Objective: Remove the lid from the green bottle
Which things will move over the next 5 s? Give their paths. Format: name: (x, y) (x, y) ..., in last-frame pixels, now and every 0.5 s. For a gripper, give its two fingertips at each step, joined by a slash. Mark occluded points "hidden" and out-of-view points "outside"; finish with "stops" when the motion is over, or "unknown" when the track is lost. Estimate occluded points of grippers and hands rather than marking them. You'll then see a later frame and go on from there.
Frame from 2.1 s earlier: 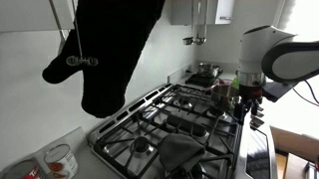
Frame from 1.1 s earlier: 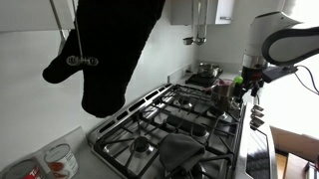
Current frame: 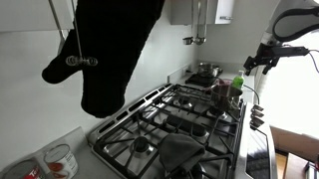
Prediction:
gripper: (263, 74)/(247, 76) (266, 69)/(252, 70) (262, 64)/(249, 64) (256, 67)/(244, 67) (252, 69)/(240, 69) (246, 71)/(240, 71) (247, 71)/(238, 71) (243, 71)/(241, 71) (243, 71)/(241, 71) (246, 68)/(238, 68) (247, 69)/(237, 70)

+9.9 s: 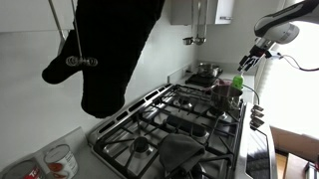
small clear bottle lid: (241, 72) (241, 71) (243, 70) (251, 70) (260, 69) (267, 68) (266, 68) (264, 75) (259, 84) (254, 89) (249, 91)
gripper: (245, 71)/(239, 71) (242, 72)/(239, 72) (242, 71)/(240, 71) (242, 66)/(240, 66) (254, 64)/(251, 64) (270, 70)/(266, 70) (269, 69)/(265, 69) (267, 76)/(263, 76) (263, 86)/(259, 86) (257, 90)/(253, 90) (252, 92)/(248, 92)

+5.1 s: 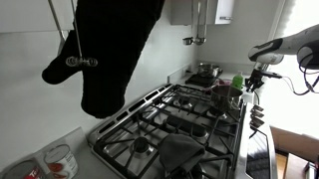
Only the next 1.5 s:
gripper: (251, 93)/(247, 92) (253, 92)/(245, 90) (259, 80)/(247, 78) (264, 74)/(250, 71)

